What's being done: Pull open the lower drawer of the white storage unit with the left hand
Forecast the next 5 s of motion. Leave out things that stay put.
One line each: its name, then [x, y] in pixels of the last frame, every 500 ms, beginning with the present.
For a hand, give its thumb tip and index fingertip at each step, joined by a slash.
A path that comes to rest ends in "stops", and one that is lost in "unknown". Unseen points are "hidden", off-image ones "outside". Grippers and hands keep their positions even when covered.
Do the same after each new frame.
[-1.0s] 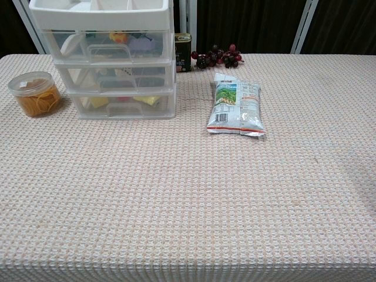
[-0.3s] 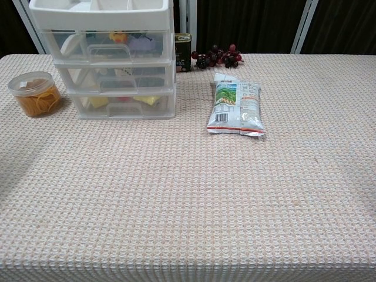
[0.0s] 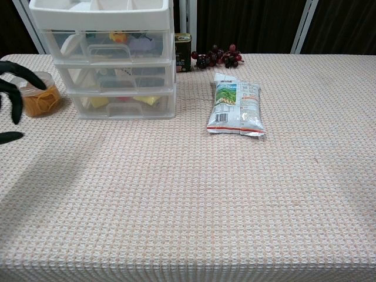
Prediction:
clear plastic drawer: [116, 78] [116, 78] [116, 78] [117, 77] [119, 76] [118, 79] [115, 84] [115, 84] [115, 84] [115, 92] [109, 99]
white die: [127, 72] [127, 72] [127, 72] [129, 71] [131, 71] [130, 74] [129, 78] [129, 78] [129, 78] [125, 86] [122, 97]
left robot hand: [23, 135]/[46, 89] [119, 116]/[129, 93] [117, 103]/[120, 85] [133, 100]/[135, 84] [135, 97]/[141, 84] [129, 101]/[138, 89] [113, 109]/[125, 94] [81, 105]/[96, 80] [95, 100]/[109, 70] [91, 116]/[105, 98] [83, 131]/[98, 112]

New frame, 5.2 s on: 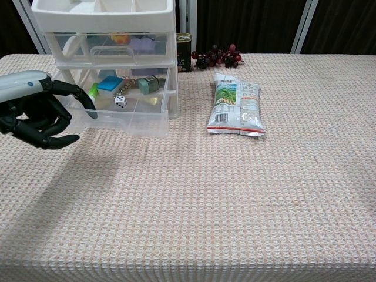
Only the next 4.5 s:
white die: [120, 102] [122, 103] [122, 103] [122, 103] [122, 103] [119, 99] [123, 110] [142, 160] [155, 188] [156, 192]
left robot hand: [79, 137]/[96, 118] [66, 100]/[91, 70] [102, 91]/[118, 75] [115, 108]/[128, 93] [118, 112]/[129, 99] [117, 106]/[125, 98] [120, 117]/[130, 108] [132, 167]/[152, 153] [138, 192]/[169, 171] outside

